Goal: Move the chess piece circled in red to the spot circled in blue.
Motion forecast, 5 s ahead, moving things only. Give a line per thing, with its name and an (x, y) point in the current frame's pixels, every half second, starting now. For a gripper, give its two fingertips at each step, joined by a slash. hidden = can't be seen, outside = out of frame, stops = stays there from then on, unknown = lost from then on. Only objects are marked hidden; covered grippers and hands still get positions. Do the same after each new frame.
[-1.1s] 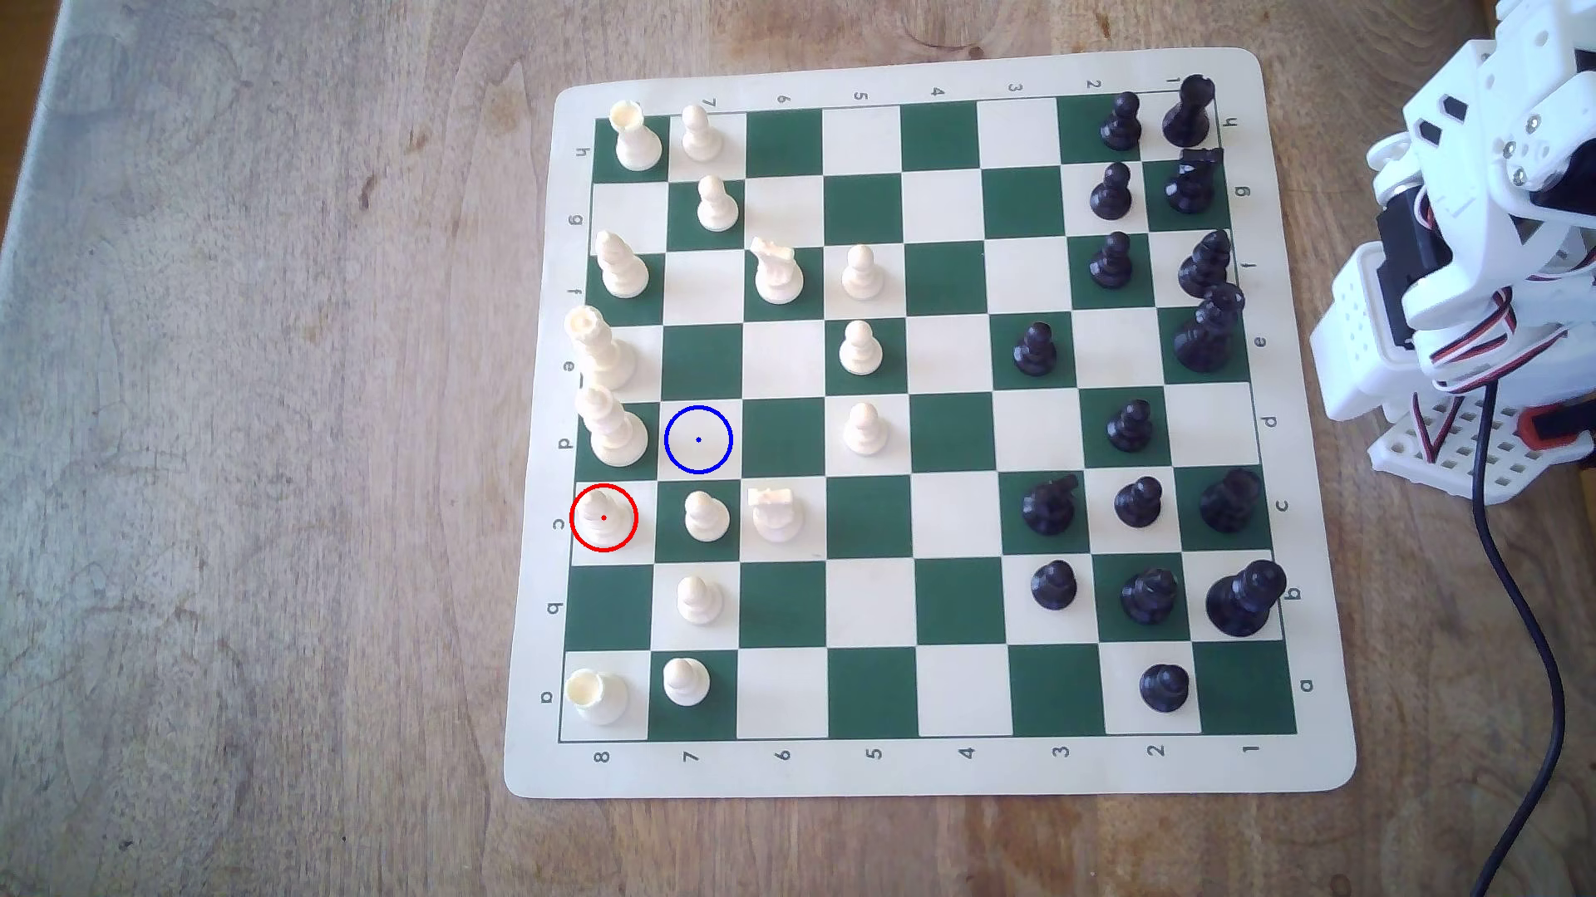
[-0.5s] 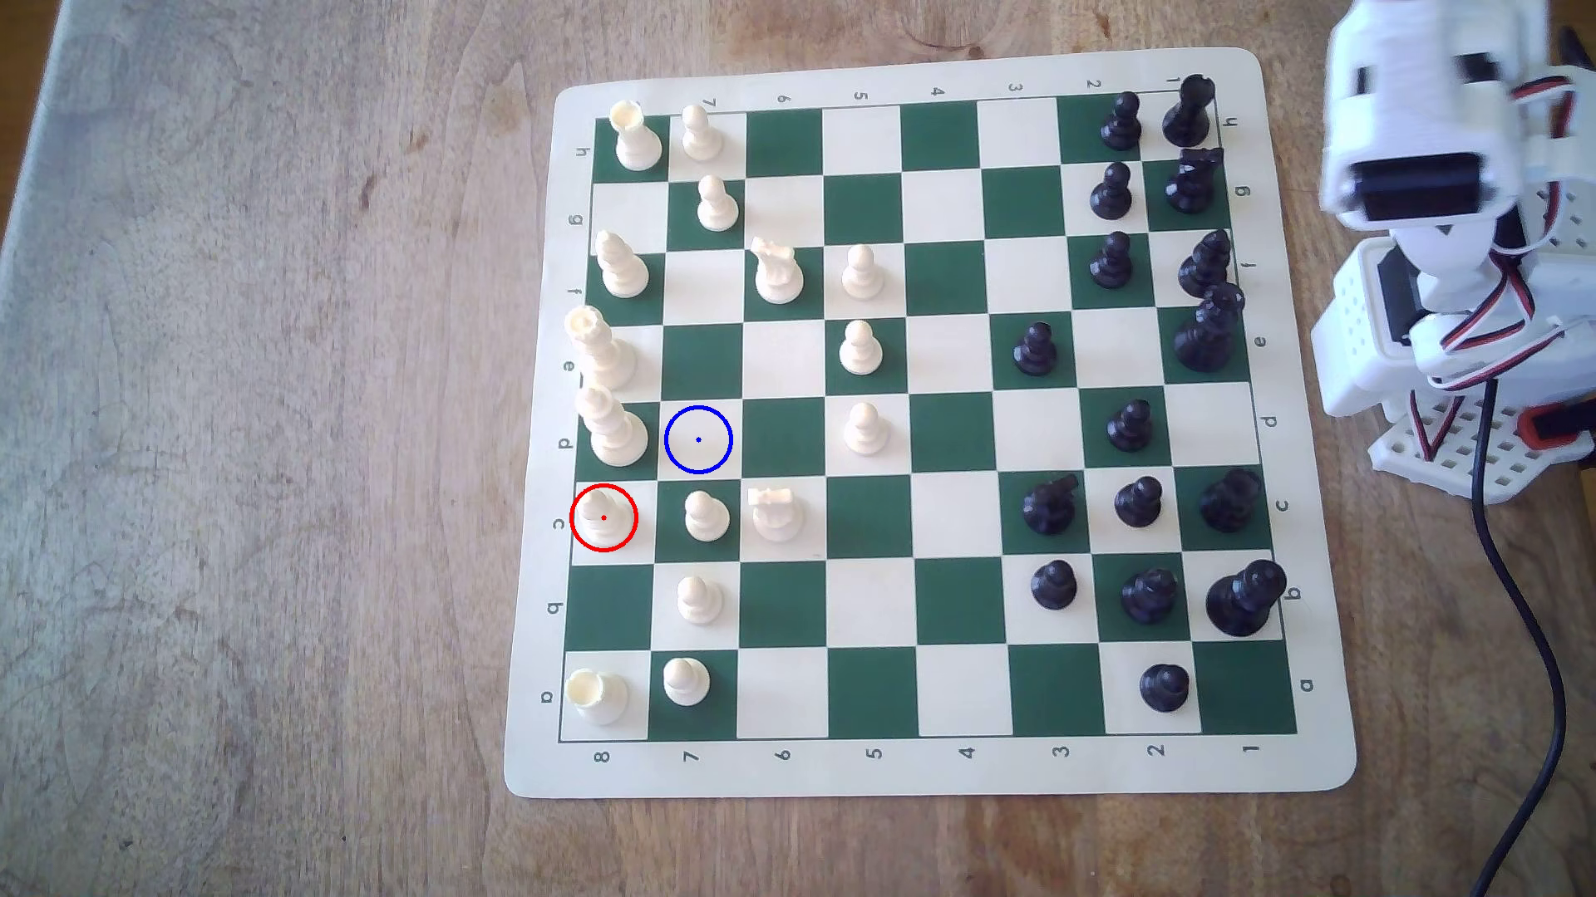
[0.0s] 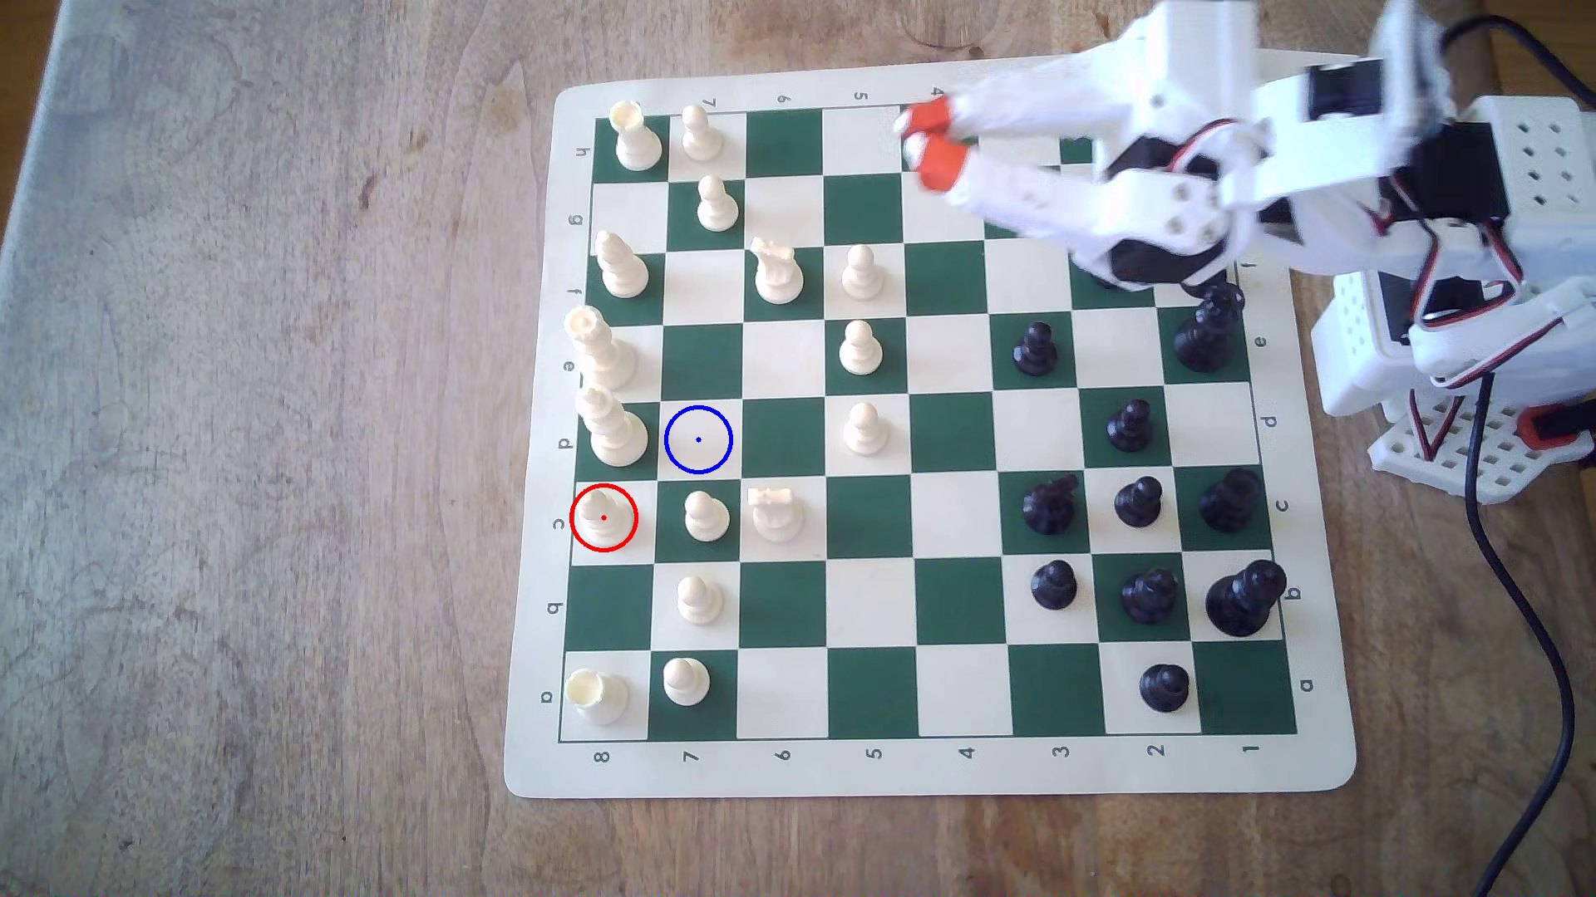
gripper: (892, 138)/(892, 138) (774, 285)/(775, 290) (661, 352)/(662, 356) (589, 443)/(588, 464) (580, 470)/(578, 510) (579, 487)/(577, 526) (567, 471)/(565, 509) (582, 500)/(581, 537) (585, 501)/(585, 532) (586, 499)/(585, 517) (557, 498)/(557, 514)

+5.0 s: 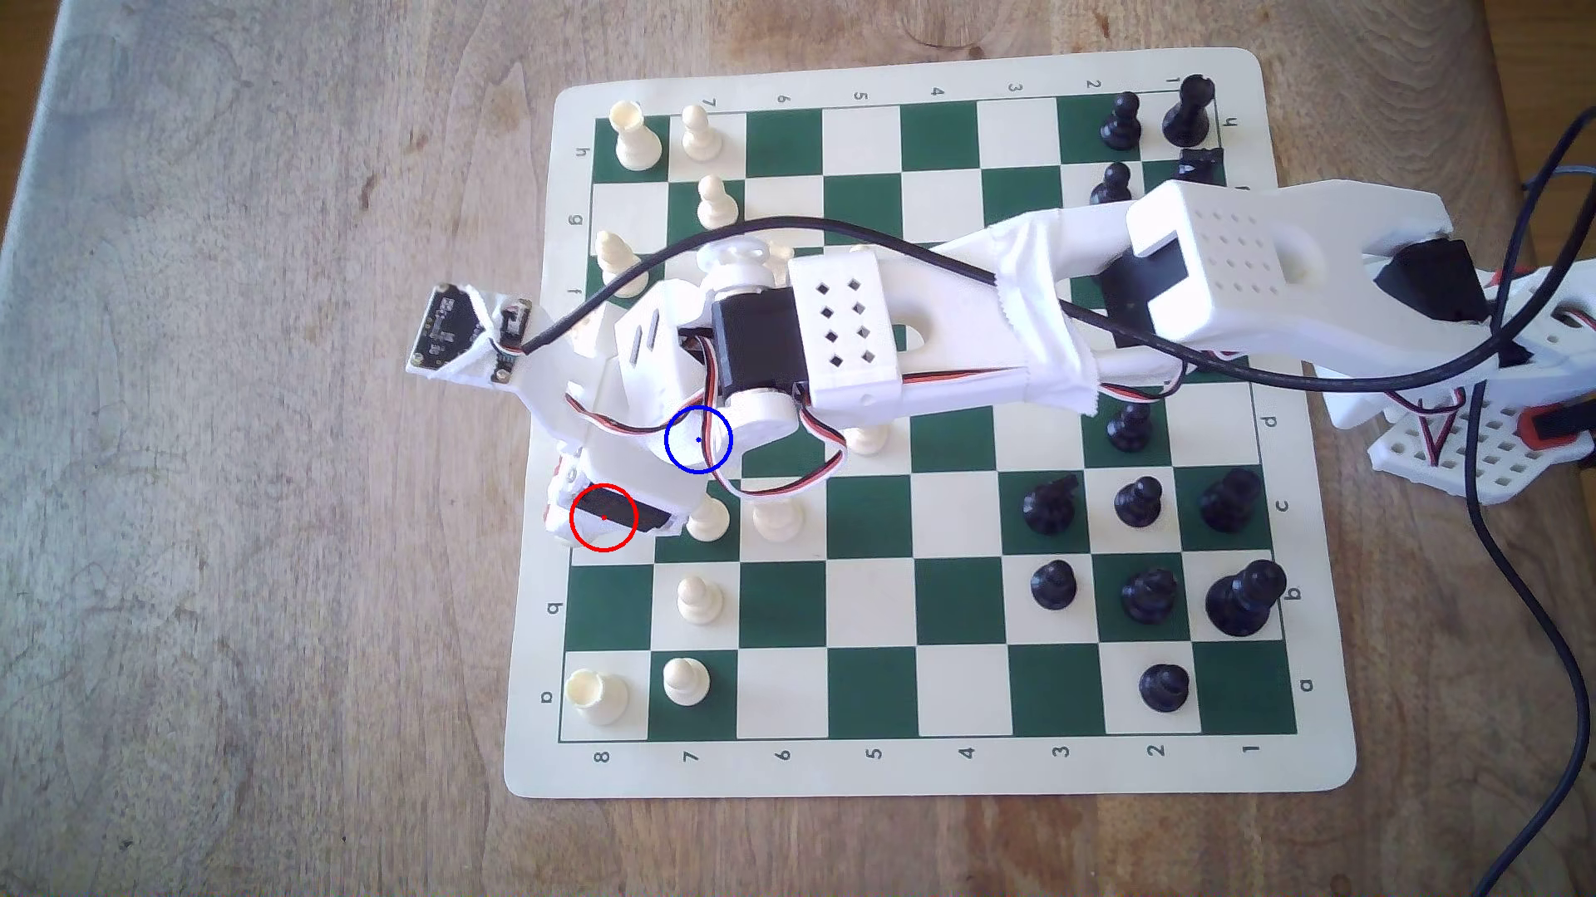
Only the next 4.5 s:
white chess bishop: (589, 516) (606, 476) (679, 435) (690, 420) (683, 421) (688, 427) stops
gripper: (557, 498)/(557, 514) (590, 461)/(590, 479) (670, 441)/(670, 458) (646, 388)/(646, 405) (664, 411)/(664, 427) (678, 405)/(678, 420) (672, 415)/(672, 430) (678, 419)/(678, 435) (685, 421)/(686, 457) (713, 423)/(714, 464)

